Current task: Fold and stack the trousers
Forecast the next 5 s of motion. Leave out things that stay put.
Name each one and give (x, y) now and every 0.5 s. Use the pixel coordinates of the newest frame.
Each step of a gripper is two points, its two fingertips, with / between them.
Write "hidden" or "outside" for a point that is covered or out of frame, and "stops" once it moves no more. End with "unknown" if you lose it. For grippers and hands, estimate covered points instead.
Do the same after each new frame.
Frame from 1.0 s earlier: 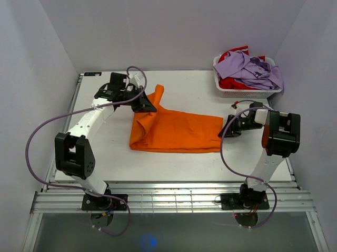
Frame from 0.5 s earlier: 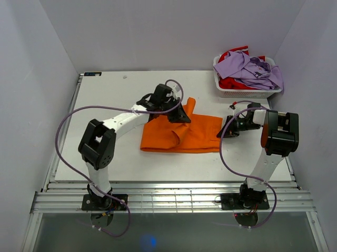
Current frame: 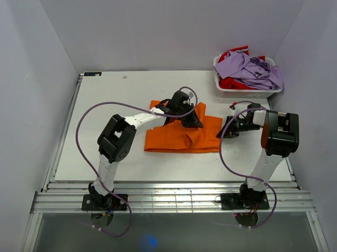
robot's left gripper: (203, 127)/(203, 127) (207, 130)/(207, 130) (216, 127)/(216, 127) (217, 130)/(217, 130) (210, 130)/(219, 127) (168, 110)/(181, 109) (153, 123)/(158, 122) (199, 135)/(200, 135) (214, 146)/(215, 146) (209, 143)/(214, 143) (174, 124)/(179, 121)
robot's right gripper: (217, 136)/(217, 136) (216, 137)/(216, 137) (216, 137)/(216, 137) (217, 137)/(217, 137) (223, 134)/(226, 135) (222, 127)/(229, 130) (217, 134)/(217, 135) (217, 135)/(217, 135) (217, 135)/(217, 135) (220, 114)/(226, 115) (205, 123)/(211, 125)

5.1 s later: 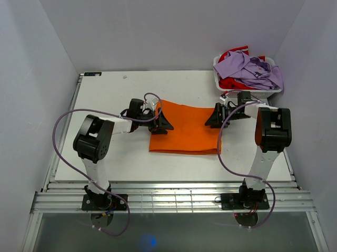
orange trousers: (186, 129) (185, 129) (183, 129) (181, 128) (167, 124) (144, 117) (142, 116) (123, 101) (111, 91) (107, 88) (103, 88)
robot's left gripper: (168, 132)/(174, 128) (154, 122)/(163, 120) (141, 129)/(152, 127) (154, 127)/(155, 127) (125, 116)/(126, 116) (134, 98)/(150, 100) (144, 120)/(159, 121) (120, 102)/(134, 101) (114, 91)/(127, 92) (108, 88)/(122, 90) (105, 88)/(118, 91)
robot's right gripper: (205, 125)/(210, 127) (210, 130)/(217, 130) (213, 146)/(220, 146) (216, 146)/(219, 145) (193, 137)/(203, 131) (207, 124)/(219, 120) (208, 127)/(219, 123) (211, 128)/(222, 125) stops

